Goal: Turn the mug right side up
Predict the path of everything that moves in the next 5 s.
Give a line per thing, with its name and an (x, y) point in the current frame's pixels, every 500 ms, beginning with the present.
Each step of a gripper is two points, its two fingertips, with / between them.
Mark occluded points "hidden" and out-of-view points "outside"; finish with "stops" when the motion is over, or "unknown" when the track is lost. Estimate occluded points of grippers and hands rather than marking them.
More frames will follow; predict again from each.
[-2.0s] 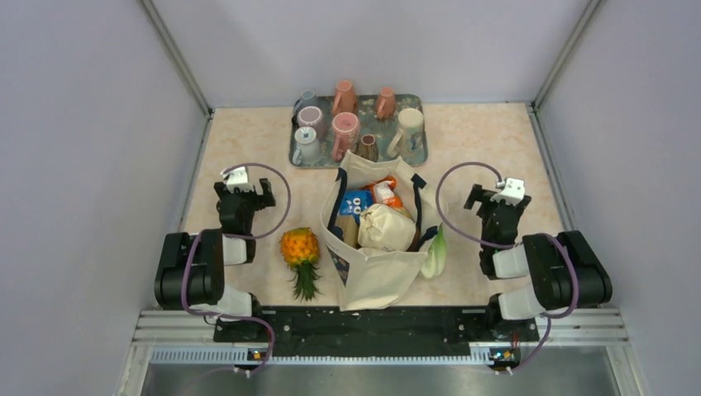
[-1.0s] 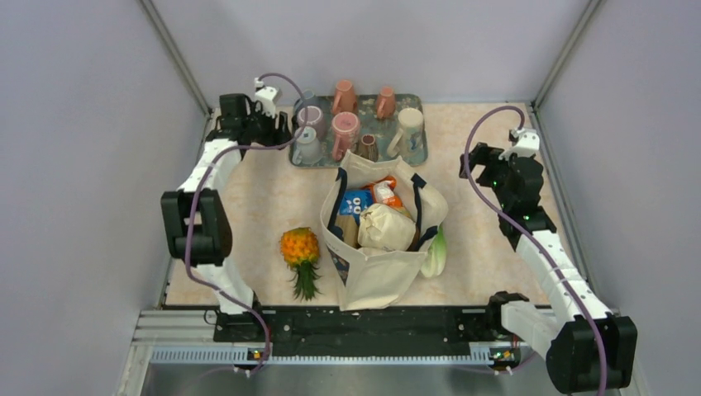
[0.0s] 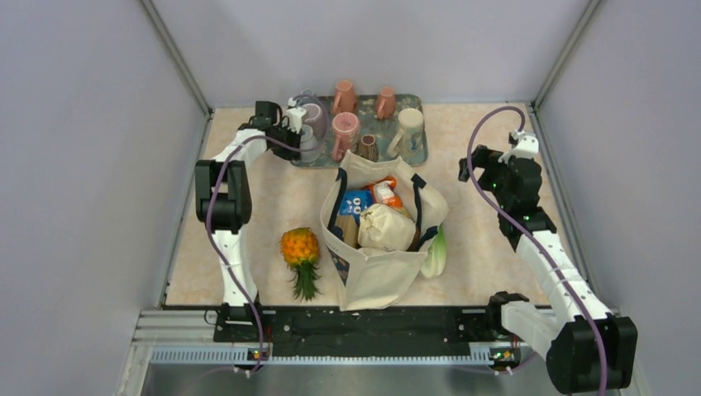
light blue mug: (308, 142) (299, 133) (308, 109) (329, 106) (350, 103) (482, 116) (503, 189) stops
robot's left gripper: (298, 157)/(299, 158) (286, 148)/(289, 148) (300, 123)/(302, 122) (334, 132)/(335, 131) (337, 131)/(346, 130) (299, 122)/(323, 126) (286, 137)/(312, 144) (286, 145)/(312, 152) (293, 116)/(317, 123) (298, 116)/(322, 118) (300, 113)/(321, 116)
robot's right gripper: (463, 160)/(494, 167) (431, 149)/(463, 149) (336, 129)/(360, 123) (327, 115)/(344, 114) (344, 107)/(345, 107) (462, 103)/(464, 104) (492, 190)/(493, 190) (478, 193)/(493, 196) (474, 176)/(498, 181) stops

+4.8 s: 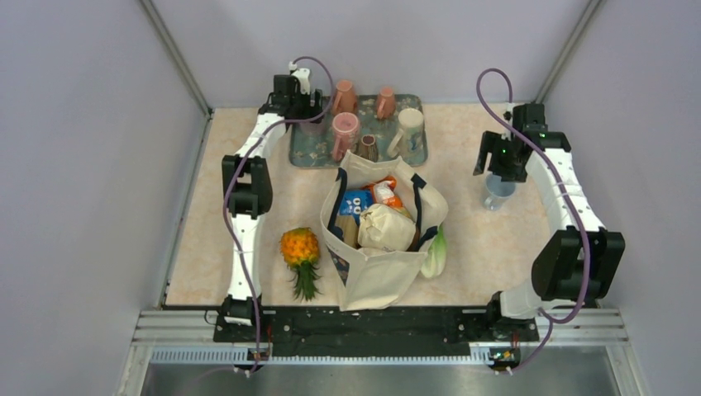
mauve mug with black handle: (312, 123) (313, 129) (308, 147) (296, 134) (301, 137) (310, 140) (319, 142) (315, 139) (316, 140) (313, 141) (309, 142)
robot's left gripper: (300, 113)/(321, 116) (298, 121)/(320, 125) (296, 140)/(316, 146) (284, 122)/(303, 130) (290, 130)/(309, 134) (296, 134)/(317, 135) (306, 132)/(327, 140) (302, 132)/(325, 140) (303, 131)/(325, 140) (306, 129)/(325, 137) (294, 136)/(313, 135)
robot's right gripper: (477, 173)/(502, 179) (477, 176)/(501, 181) (473, 179)/(498, 184) (473, 181)/(497, 187) (472, 178)/(496, 184) (468, 167)/(492, 174) (462, 167)/(485, 173) (462, 166)/(486, 172) (462, 166)/(486, 172) (462, 166)/(486, 172) (442, 150)/(464, 155)

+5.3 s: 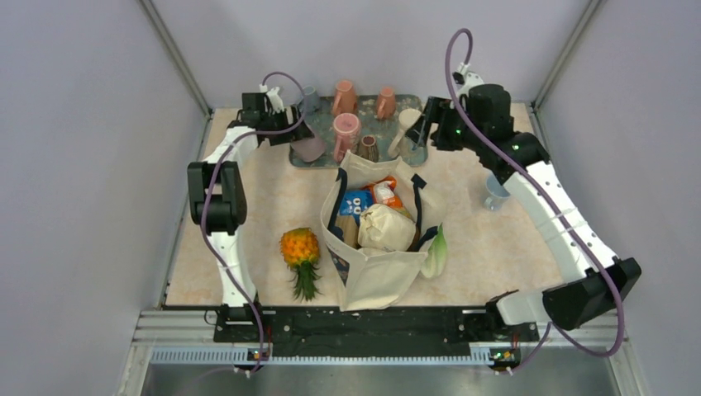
mauve mug with black handle: (308, 144) (291, 137) (290, 121) (297, 109) (307, 104) (312, 104) (328, 106) hidden (521, 143) (544, 203) (547, 221)
robot's left gripper: (293, 139)/(312, 135) (279, 136)/(296, 125) (273, 121)/(287, 108) (285, 112)/(293, 95) (299, 107)/(303, 88) (303, 110)/(304, 87) (302, 107)/(307, 88) (276, 102)/(302, 102) (274, 121)/(300, 128) (275, 133)/(301, 140) (277, 139)/(302, 146)
robot's right gripper: (406, 133)/(428, 135) (319, 128)/(340, 126) (295, 138)/(314, 138) (305, 125)/(322, 127) (295, 111)/(300, 112) (300, 106)/(301, 106) (317, 106)/(318, 106) (358, 98)/(360, 98) (492, 125)/(495, 125) (539, 205)/(541, 206) (525, 221)/(527, 223)

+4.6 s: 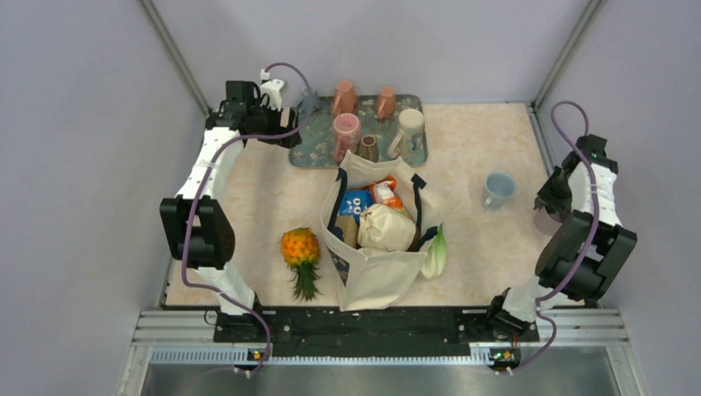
mauve mug with black handle: (550, 218) (546, 222) (543, 227) stops
robot's left gripper: (276, 134)/(301, 141) (277, 139)/(302, 147) (281, 134)/(304, 141) (286, 102)/(302, 111) (290, 98)/(302, 109) (300, 122)/(308, 130) (291, 93)/(306, 98) (301, 105)/(312, 109) (309, 108)/(309, 108) (303, 107)/(314, 110) (316, 99)/(327, 106)
robot's right gripper: (537, 209)/(540, 211) (524, 222)/(527, 224) (520, 215)/(534, 226) (520, 192)/(543, 209) (515, 175)/(542, 190) (518, 172)/(544, 186) (516, 175)/(542, 190) (516, 175)/(543, 189) (517, 174)/(543, 188) (518, 173)/(545, 187) (519, 170)/(547, 184)

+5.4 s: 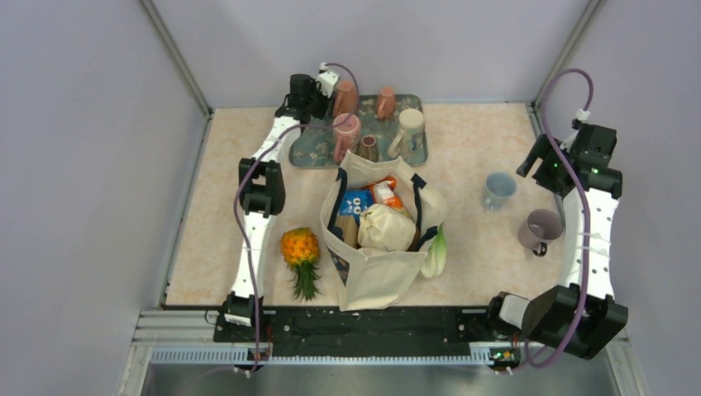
small grey-blue mug: hidden hidden (317, 103) (319, 103) (322, 103) (321, 104) (310, 115) (306, 129) (306, 132) (309, 122) (315, 93)
robot's left gripper: (322, 103)/(328, 107) (319, 105)/(324, 108) (302, 124)/(309, 127) (308, 98)/(319, 103) (315, 113)/(322, 116) (317, 114)/(318, 114) (302, 133)/(303, 133) (295, 139)/(306, 141) (300, 137)/(301, 137) (301, 136)/(303, 135) (299, 117)/(301, 116)
robot's right gripper: (519, 170)/(547, 184) (520, 172)/(548, 186) (520, 172)/(548, 186) (520, 172)/(548, 185) (520, 172)/(549, 186) (525, 168)/(554, 182) (520, 164)/(548, 178) (515, 164)/(542, 177) (513, 164)/(540, 176) (483, 151)/(506, 162) (424, 143)/(444, 149)

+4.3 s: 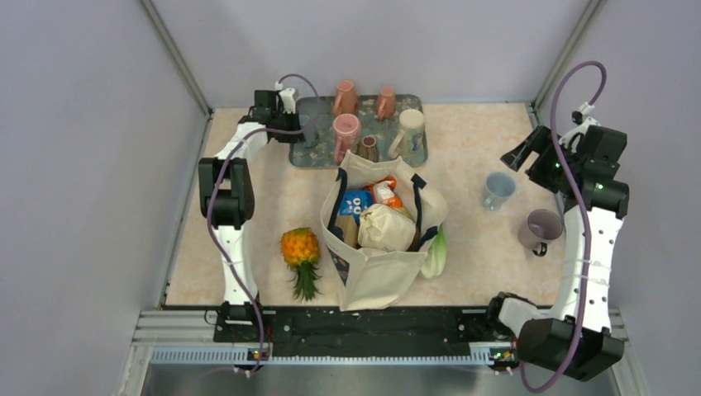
small grey-blue mug: (307, 132) (313, 103) (318, 73) (329, 60) (349, 75) (388, 97) (466, 158) (477, 223) (480, 244) stops
robot's left gripper: (302, 139)/(304, 139) (299, 126)/(301, 126) (297, 81)/(299, 80) (330, 74)/(332, 74) (350, 92)/(351, 91) (332, 99)/(351, 99) (289, 109)/(316, 112) (282, 132)/(308, 137) (285, 138)/(310, 143) (308, 132)/(331, 139) (327, 137)/(347, 149)
robot's right gripper: (503, 157)/(528, 171) (451, 146)/(472, 155) (373, 130)/(391, 133) (353, 98)/(362, 100) (352, 81)/(355, 82) (380, 88)/(382, 89) (460, 165)/(463, 166) (470, 246)/(473, 247) (467, 243)/(470, 244) (462, 238)/(477, 243) (462, 203)/(485, 209)

